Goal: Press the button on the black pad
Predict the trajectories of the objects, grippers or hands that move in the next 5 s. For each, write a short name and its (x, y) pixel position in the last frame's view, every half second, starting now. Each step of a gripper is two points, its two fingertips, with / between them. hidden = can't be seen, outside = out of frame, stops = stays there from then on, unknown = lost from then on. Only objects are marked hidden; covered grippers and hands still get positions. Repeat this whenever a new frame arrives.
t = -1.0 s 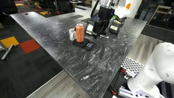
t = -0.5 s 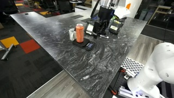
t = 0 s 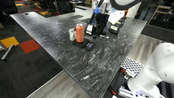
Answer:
gripper: (101, 33)/(95, 38) (99, 34)/(93, 39) (100, 36)/(96, 41) (98, 38)/(97, 40) (97, 41)/(97, 41) (96, 41)/(96, 41) (94, 42)/(94, 42) stops

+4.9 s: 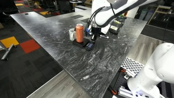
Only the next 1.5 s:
gripper: (94, 43)/(94, 43) (94, 43)/(94, 43) (94, 43)/(94, 43) (95, 39)/(95, 39)

